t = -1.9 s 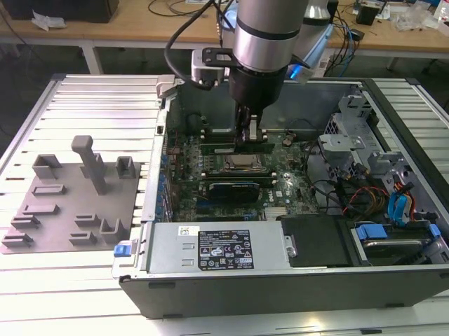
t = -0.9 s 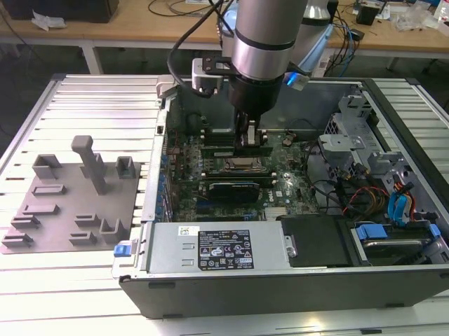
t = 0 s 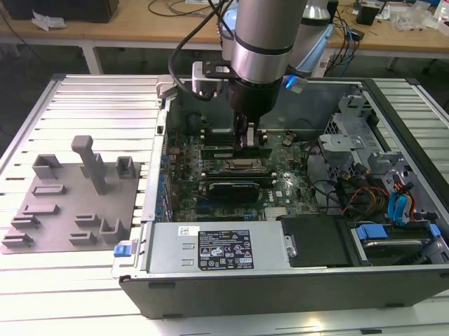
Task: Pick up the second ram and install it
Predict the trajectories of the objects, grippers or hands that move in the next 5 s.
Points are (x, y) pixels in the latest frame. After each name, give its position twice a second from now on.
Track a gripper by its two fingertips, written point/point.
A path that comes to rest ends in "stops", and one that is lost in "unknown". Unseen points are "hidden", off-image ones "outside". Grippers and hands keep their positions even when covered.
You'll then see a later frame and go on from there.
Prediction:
green RAM stick: (236, 154) (239, 157) (241, 161) (241, 165) (241, 168) (240, 170) stops
gripper: (235, 160)/(235, 160) (234, 160)/(234, 161) (239, 166)/(239, 166) (240, 169)/(240, 170) (239, 174)/(239, 175) (239, 176)/(239, 177) stops

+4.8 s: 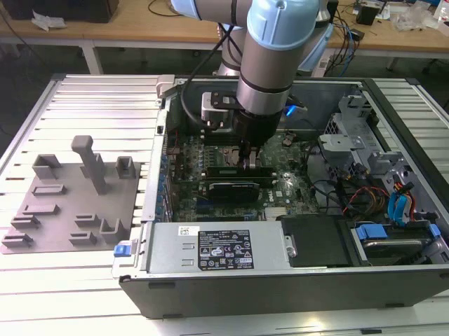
gripper: (238, 178)/(238, 178) (238, 178)/(238, 179) (238, 179)/(238, 180) (238, 180)/(238, 181) (238, 177)/(238, 181) (240, 167)/(240, 167) (240, 166)/(240, 166) (240, 167)/(240, 167) (252, 172)/(252, 172) (259, 175)/(259, 175) (259, 176)/(259, 176)

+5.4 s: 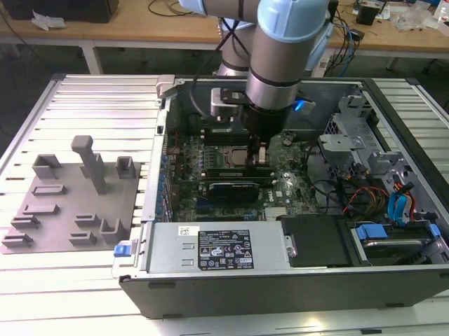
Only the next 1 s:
gripper: (251, 175)/(251, 175) (235, 175)/(235, 175) (224, 177)/(224, 177)

